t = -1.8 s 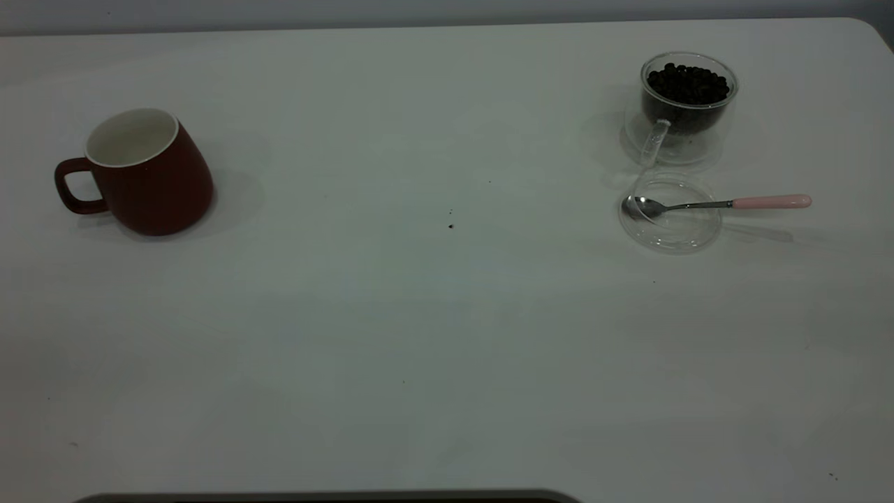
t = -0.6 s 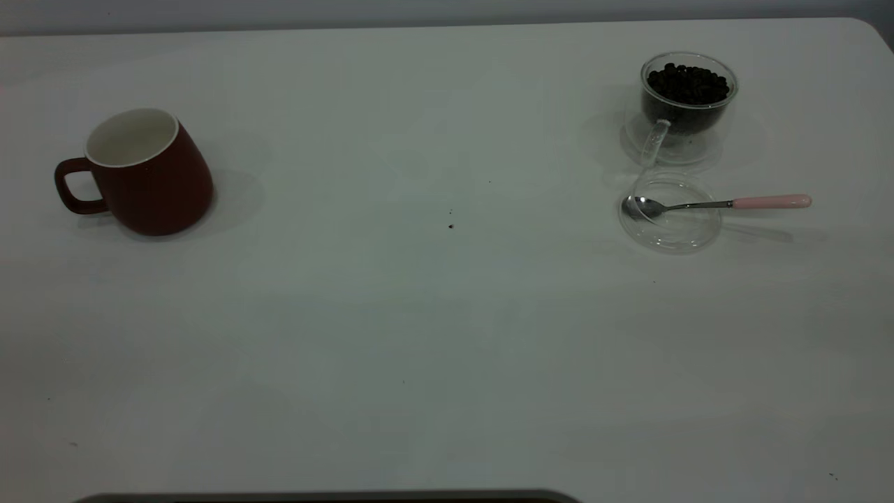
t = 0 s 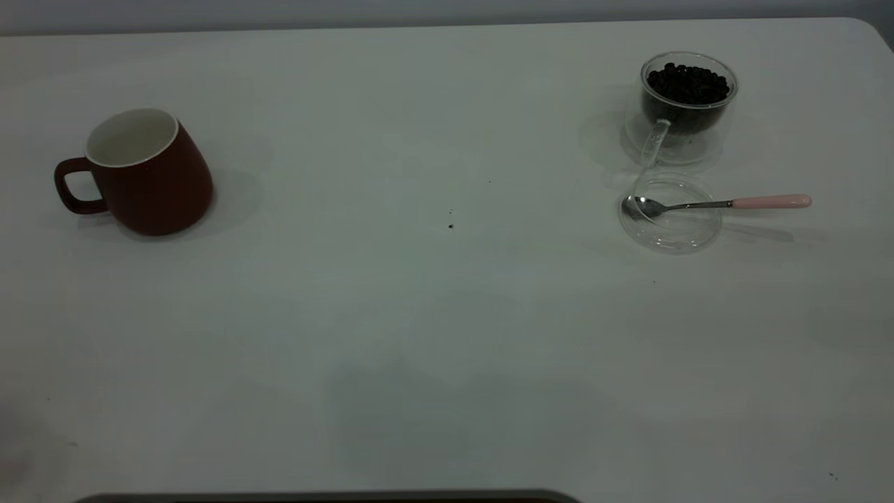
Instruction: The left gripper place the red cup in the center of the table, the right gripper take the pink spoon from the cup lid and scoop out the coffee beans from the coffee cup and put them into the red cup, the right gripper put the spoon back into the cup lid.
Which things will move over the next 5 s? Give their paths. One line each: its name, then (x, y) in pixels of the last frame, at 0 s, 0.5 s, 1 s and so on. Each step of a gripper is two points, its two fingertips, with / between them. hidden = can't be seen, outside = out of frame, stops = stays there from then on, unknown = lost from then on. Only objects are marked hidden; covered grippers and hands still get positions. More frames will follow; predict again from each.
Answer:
red cup: (141, 172) (141, 172) (141, 172) (141, 172) (141, 172) (157, 169) (242, 159) (364, 161) (404, 154) stops
left gripper: outside outside outside outside (24, 149)/(46, 135) (68, 172)/(85, 162) (158, 172)/(175, 162) (294, 188)/(306, 176) (331, 170)/(346, 158) outside outside

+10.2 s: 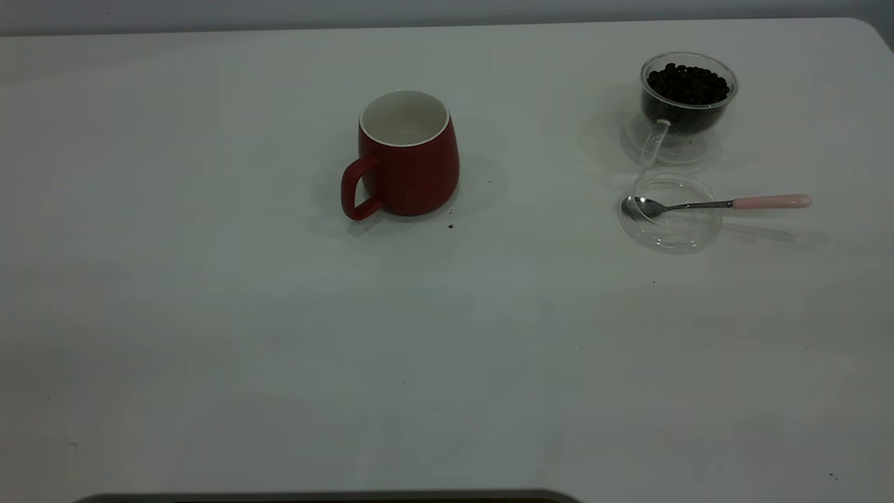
right gripper: outside outside outside outside (859, 71)/(893, 123) (788, 184)/(831, 235) (785, 196)/(826, 240) (767, 192)/(804, 230) (753, 176)/(786, 213) (759, 180)/(778, 204) (765, 180)/(778, 196)

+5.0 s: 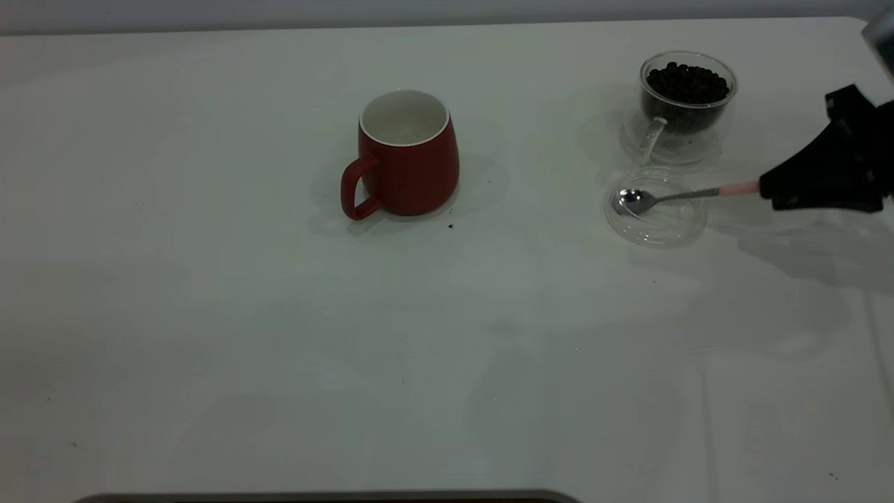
pink-handled spoon: (705, 194) (745, 136) (766, 73) (767, 57) (759, 72) (752, 78) (742, 77) (742, 77) (743, 80) (746, 77) (749, 64)
right gripper: (761, 186)/(774, 201) (810, 115)/(824, 131) (822, 58)/(835, 74) (818, 47)/(830, 62) (809, 64)/(821, 79) (802, 70)/(813, 84) (789, 69)/(799, 86) (789, 66)/(798, 85) (790, 70)/(797, 90) (793, 68)/(799, 89) (802, 56)/(805, 77)

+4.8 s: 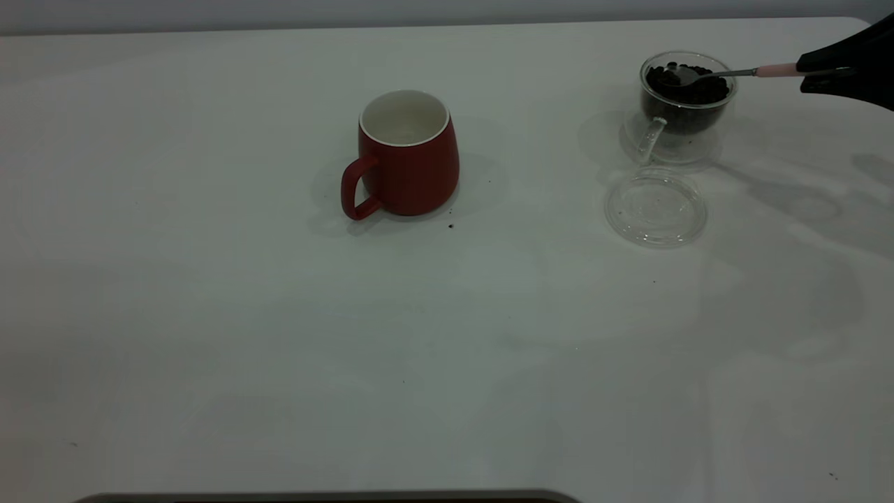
pink-handled spoon: (749, 73) (750, 50) (701, 41) (613, 41) (535, 47) (505, 81) (550, 64) (597, 45) (703, 115) (726, 191) (706, 212)
right gripper: (798, 64)/(802, 85) (808, 44)/(811, 66) (763, 35)/(765, 57) (673, 34)/(676, 57) (591, 39)/(596, 62) (552, 71)/(560, 92) (602, 57)/(610, 77) (657, 41)/(664, 61) (760, 114)/(766, 135) (779, 192)/(784, 213) (756, 217)/(759, 238)

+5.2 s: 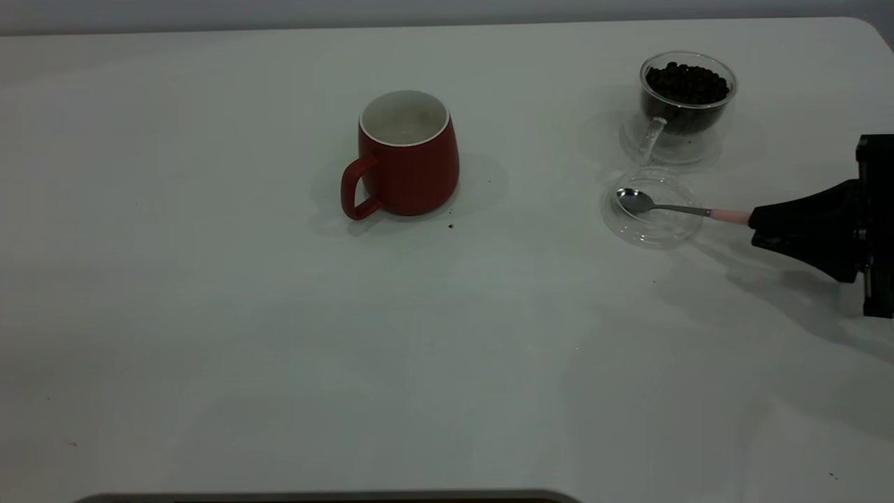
right gripper: (750, 218)/(753, 239) (755, 219)/(758, 244) (759, 220)/(764, 249) (764, 221)/(769, 254) outside outside outside outside outside outside outside

